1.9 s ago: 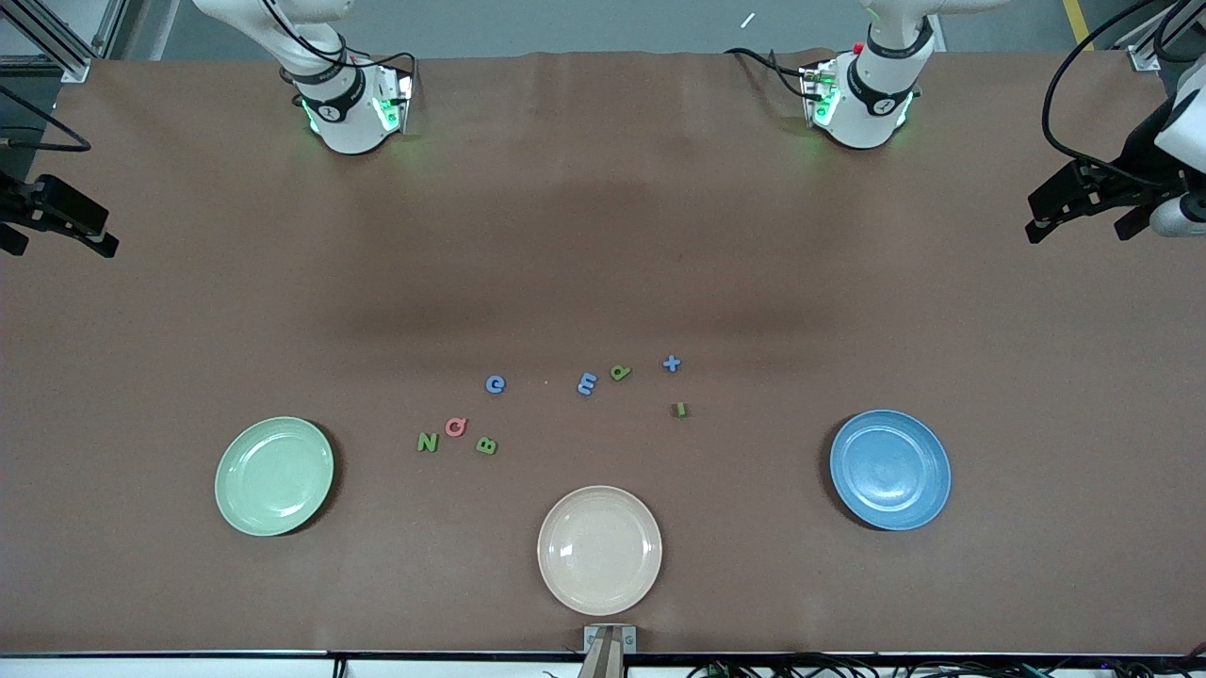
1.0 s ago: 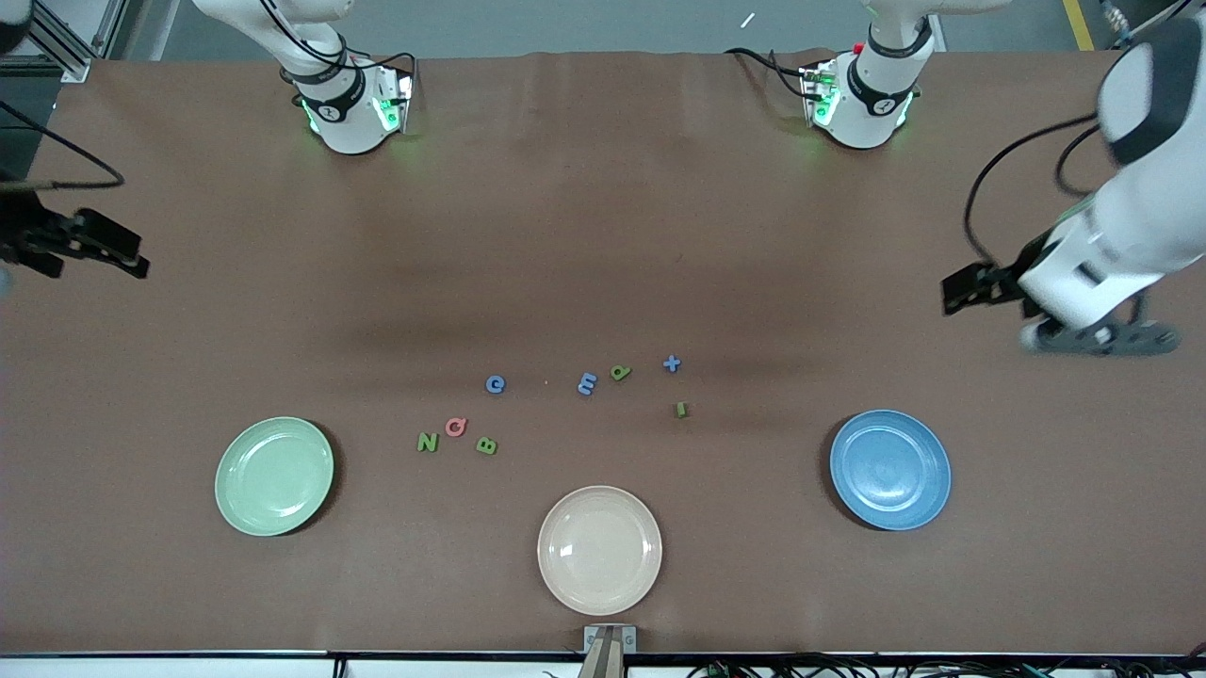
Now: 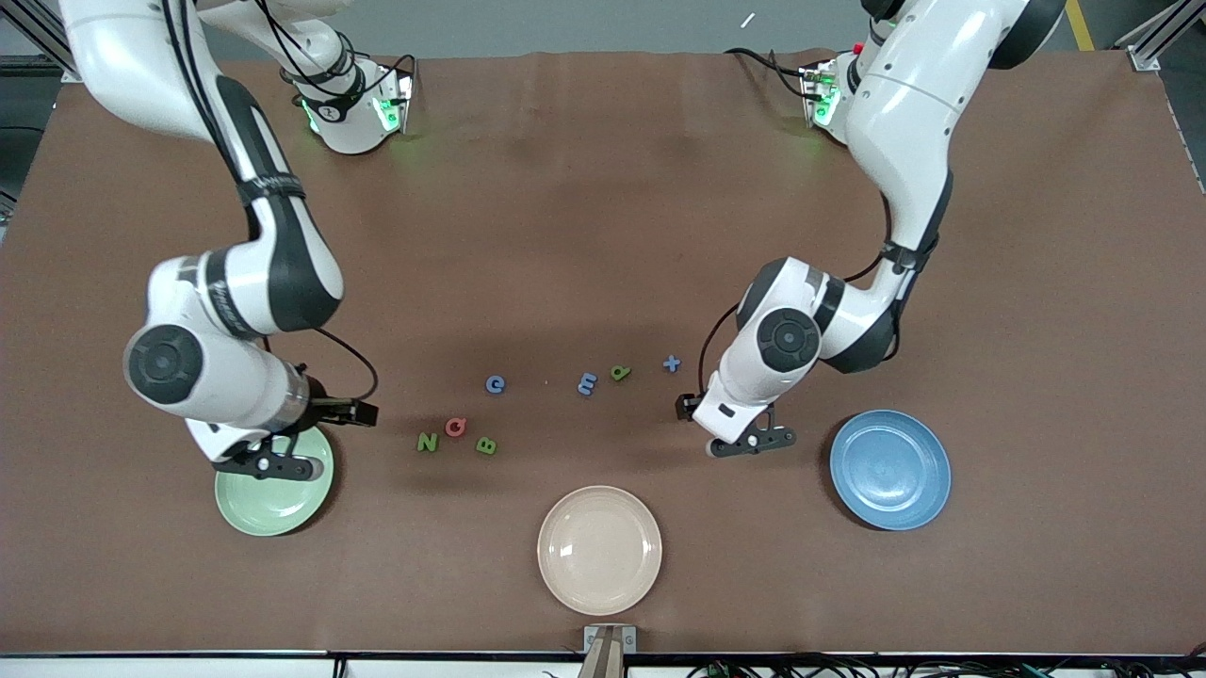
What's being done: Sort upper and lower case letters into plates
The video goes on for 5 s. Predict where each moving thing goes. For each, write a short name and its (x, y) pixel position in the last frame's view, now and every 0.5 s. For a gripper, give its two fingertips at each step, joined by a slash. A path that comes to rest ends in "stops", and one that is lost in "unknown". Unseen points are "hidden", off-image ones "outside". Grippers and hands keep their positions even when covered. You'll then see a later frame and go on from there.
green letter N: (428, 443) (428, 443) (428, 443) (428, 443) (428, 443) hidden hidden hidden hidden (286, 493) (286, 493)
green letter u: (680, 409) hidden hidden hidden hidden hidden (922, 482) stops
robot's left gripper: (688, 416)/(730, 410) (664, 424)/(695, 419) (670, 417)/(693, 411) (691, 424)/(697, 423) (841, 472)/(847, 470) (885, 475)/(916, 466) (760, 440)/(808, 418) (684, 397)/(720, 375) (666, 386)/(691, 361) (660, 380)/(680, 359) (687, 390)/(696, 380)
robot's right gripper: (313, 414)/(369, 420) (367, 440)/(416, 451) (399, 442)/(445, 451) (407, 444)/(439, 450) (412, 444)/(440, 449) (418, 446)/(434, 449) (359, 472)/(378, 473) (280, 491)/(300, 488) (265, 490)/(312, 482) (347, 465)/(397, 461) (413, 436)/(460, 440)

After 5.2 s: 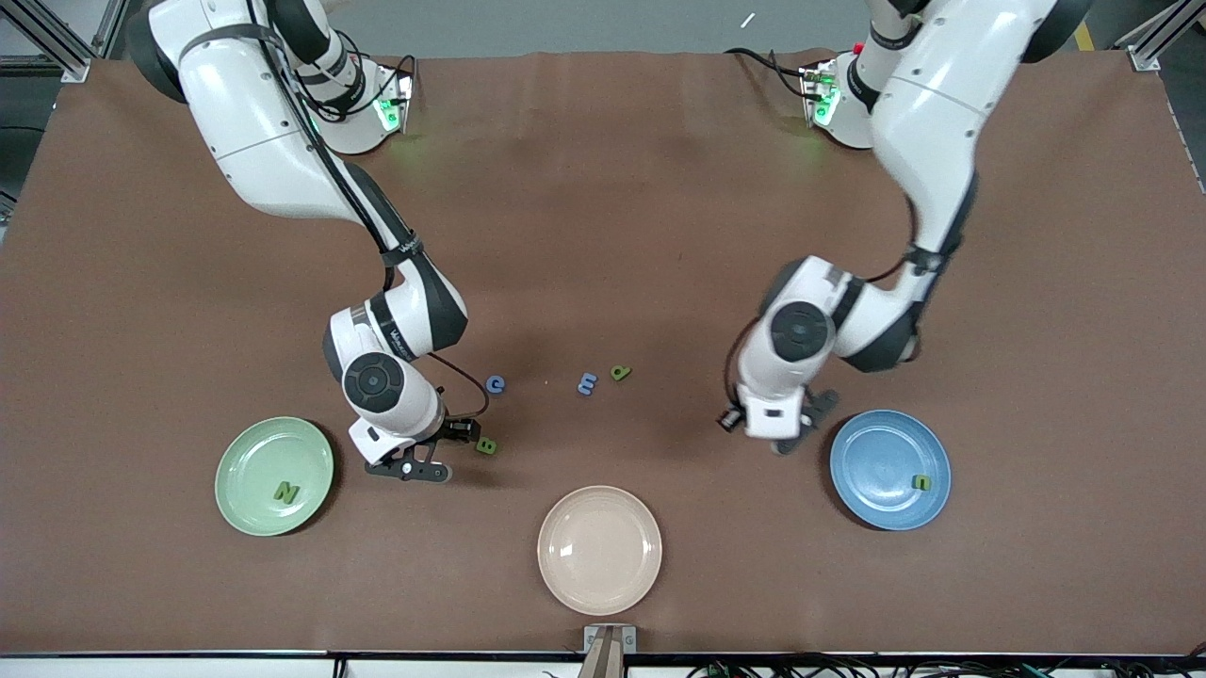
robot's left gripper: (732, 417)/(741, 407) (863, 454)/(875, 445) (853, 452)/(883, 434) (701, 415)/(744, 391) (620, 397)/(658, 371) (601, 386)/(631, 367) (605, 381)/(629, 367) (637, 392)/(652, 382) (774, 464)/(790, 451) (870, 480)/(888, 471) (823, 473)/(870, 453)
robot's right gripper: (421, 433)/(466, 438) (429, 426)/(469, 432) (449, 425)/(468, 428) (406, 436)/(425, 437) (296, 468)/(317, 463) (276, 482)/(319, 469) (376, 436)/(423, 432) (464, 399)/(507, 407) (469, 389)/(509, 397) (478, 381)/(508, 387) (481, 383)/(498, 386)

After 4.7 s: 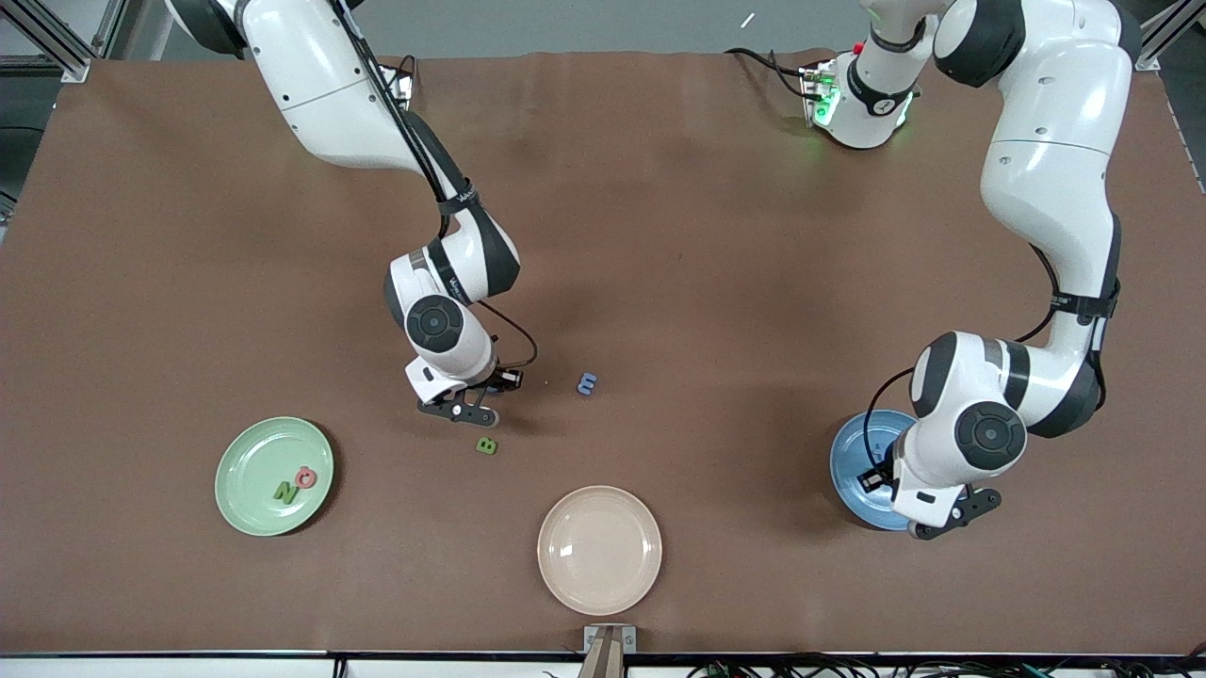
robot's left gripper: (870, 479)/(895, 467) (759, 454)/(807, 434) (648, 418)/(701, 413) (615, 404)/(666, 409) (589, 389)/(635, 397) (572, 382)/(609, 391) (575, 384)/(594, 390) (605, 405)/(619, 407) (780, 474)/(796, 472) (849, 474)/(864, 470) (875, 473)/(907, 463)
robot's right gripper: (486, 382)/(503, 385) (436, 398)/(454, 400) (280, 455)/(301, 451) (252, 476)/(288, 464) (304, 473)/(355, 467) (402, 452)/(449, 459) (462, 457)/(506, 464) (470, 452)/(511, 458) (476, 445)/(511, 450) (480, 449)/(498, 451) (457, 455)/(475, 458)

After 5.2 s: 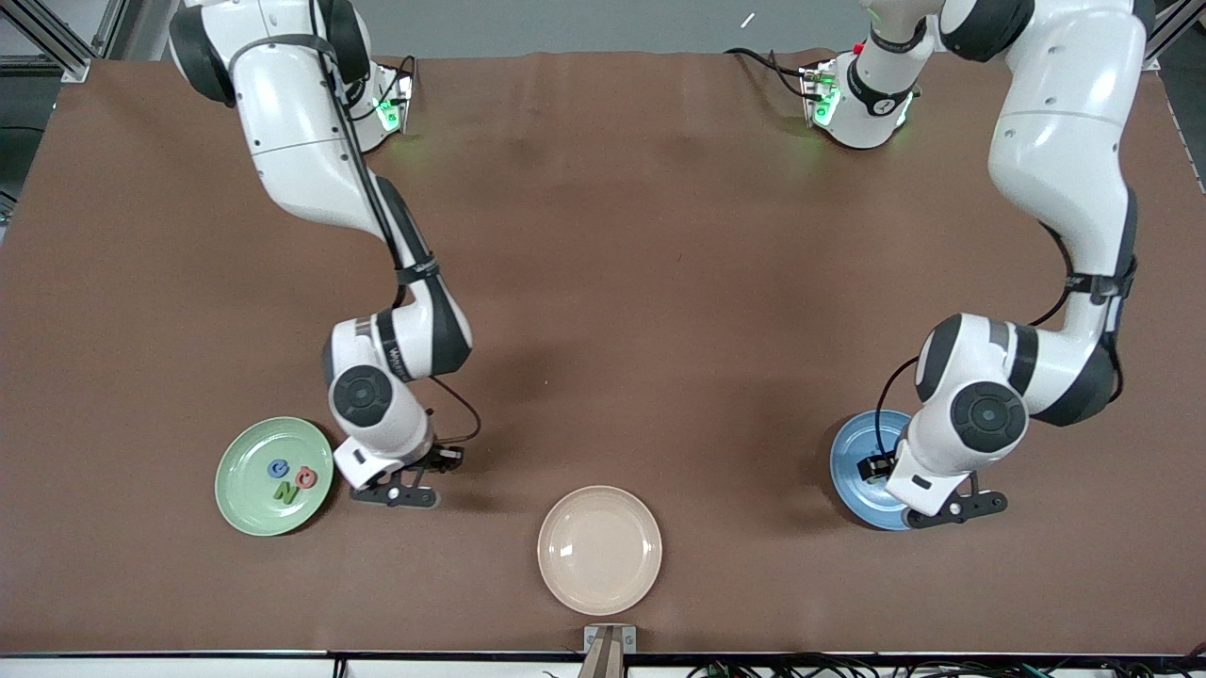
robot's left gripper: (875, 473)/(925, 461) (897, 443)/(960, 430) (898, 407)/(968, 394) (917, 339)/(994, 328) (937, 270)/(1021, 270) (935, 238)/(1016, 239) (990, 243)/(1072, 238) (1003, 252)/(1087, 246) stops
robot's right gripper: (425, 466)/(443, 468) (330, 485)/(350, 483) (271, 469)/(291, 463) (256, 463)/(299, 449) (214, 482)/(274, 463) (146, 445)/(213, 430) (93, 363)/(163, 357) (100, 307)/(173, 301) (102, 283)/(175, 278) (99, 265)/(173, 261) (55, 243)/(135, 239)

